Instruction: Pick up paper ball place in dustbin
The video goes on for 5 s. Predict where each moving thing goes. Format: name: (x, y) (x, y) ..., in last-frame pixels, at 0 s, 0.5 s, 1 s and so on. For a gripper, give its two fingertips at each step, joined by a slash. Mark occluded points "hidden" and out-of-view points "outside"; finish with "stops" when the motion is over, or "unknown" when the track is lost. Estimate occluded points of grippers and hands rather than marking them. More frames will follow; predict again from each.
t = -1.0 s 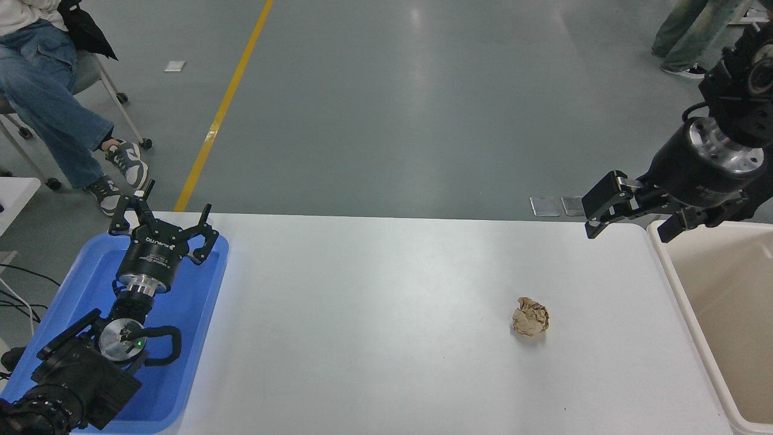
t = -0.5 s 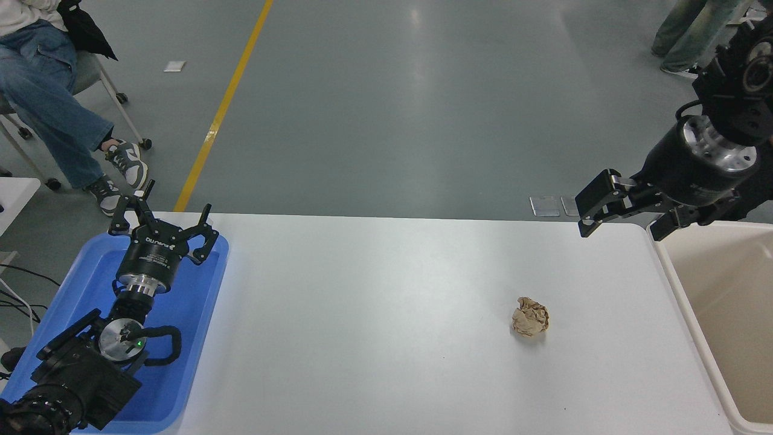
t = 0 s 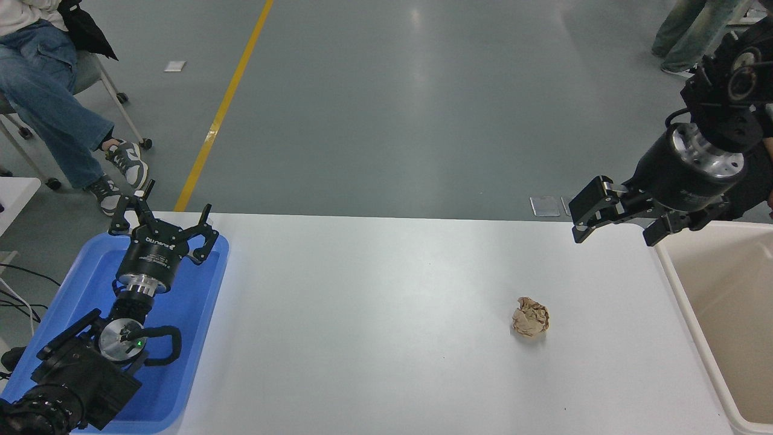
crumpled brown paper ball: (530, 318) (530, 318) (530, 318) (530, 318) (530, 318) (530, 318) (530, 318) (530, 318) (528, 318) (529, 309) (568, 263)
robot's right gripper: (580, 239)/(646, 243) (577, 235)/(641, 239) (574, 227)/(636, 232) (583, 216)/(644, 222) (564, 231)/(618, 234) (531, 263)/(580, 266) (521, 291)/(566, 296) (515, 310)/(560, 316) (523, 321)/(533, 322) (532, 309)/(532, 309) (570, 266)/(570, 266)

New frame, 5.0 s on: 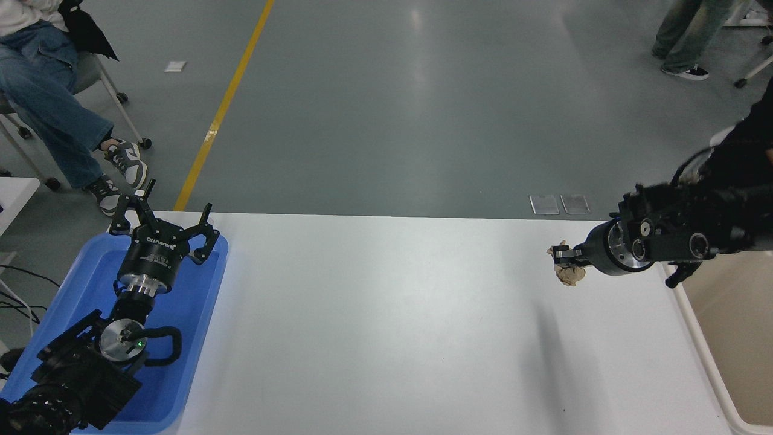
crumpled brown paper ball: (568, 265) (604, 204) (623, 183) (669, 170) hidden hidden hidden hidden hidden hidden hidden
robot's right gripper: (570, 268)/(570, 268) (606, 201)/(606, 201) (623, 177)/(623, 177) (697, 168)/(697, 168) outside outside (770, 319)/outside (755, 293)/outside (740, 223)/(772, 264) (674, 133)/(653, 177) (674, 101)/(624, 136)

